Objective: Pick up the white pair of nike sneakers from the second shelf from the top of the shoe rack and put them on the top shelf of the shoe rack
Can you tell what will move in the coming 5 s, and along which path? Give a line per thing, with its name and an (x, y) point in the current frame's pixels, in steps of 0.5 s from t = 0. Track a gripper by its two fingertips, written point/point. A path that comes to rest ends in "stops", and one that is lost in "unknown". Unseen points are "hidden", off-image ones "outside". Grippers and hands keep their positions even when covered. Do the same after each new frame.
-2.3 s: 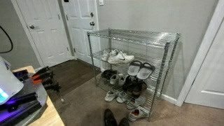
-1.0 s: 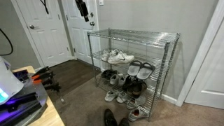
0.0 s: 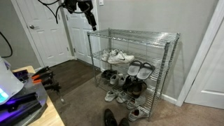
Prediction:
gripper: (95, 30)/(90, 24) (94, 37)/(91, 31) (96, 46)/(93, 40) (102, 51)/(98, 46) (99, 63)/(94, 59) (98, 57)/(92, 54) (98, 58)/(92, 55) (101, 54)/(94, 52) (101, 55)/(94, 53) (105, 52)/(99, 50) (105, 53)/(99, 52)

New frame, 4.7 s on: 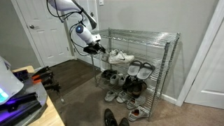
white Nike sneaker: (120, 58) (120, 58) (120, 58) (120, 58) (120, 58) (120, 58) (120, 58) (117, 59) (115, 60) (115, 59) (113, 59)
gripper: (105, 53)/(98, 51) (107, 51)/(100, 50) (109, 51)/(103, 50) (110, 51)/(104, 49) (112, 50)/(107, 48) (114, 53)/(109, 51) (114, 57)/(109, 54) (112, 57)/(107, 54) (109, 57)/(106, 55) (108, 57)/(107, 56) (106, 56)/(105, 56)

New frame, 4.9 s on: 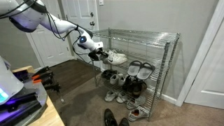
white Nike sneaker: (114, 59) (109, 58) (108, 66) (109, 69) (109, 64) (105, 54) (97, 40) (92, 34) (89, 31) (91, 30) (99, 25)
white Nike sneaker: (112, 55) (106, 54) (104, 59) (106, 63) (111, 59) (110, 49) (101, 36) (90, 31) (85, 29) (87, 28) (96, 24)
gripper: (107, 56)/(106, 56) (101, 54)/(100, 54) (99, 61)/(99, 60) (100, 64)/(99, 63) (101, 57)/(100, 57) (98, 49)/(98, 48) (90, 36)/(90, 35) (82, 30)/(81, 30) (81, 29)/(80, 29) (81, 30)/(80, 30) (94, 20)/(93, 20)

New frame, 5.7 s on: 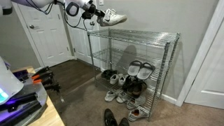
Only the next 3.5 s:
white Nike sneaker: (112, 19) (107, 27) (104, 27) (109, 29) stops
white Nike sneaker: (108, 18) (104, 26) (100, 26) (104, 28) stops
gripper: (105, 17)/(104, 17) (101, 26)/(100, 26) (96, 27)/(95, 27) (101, 26)/(100, 26) (103, 25)/(100, 24) (101, 22)/(96, 21) (97, 20)/(91, 19) (98, 22)/(93, 21)

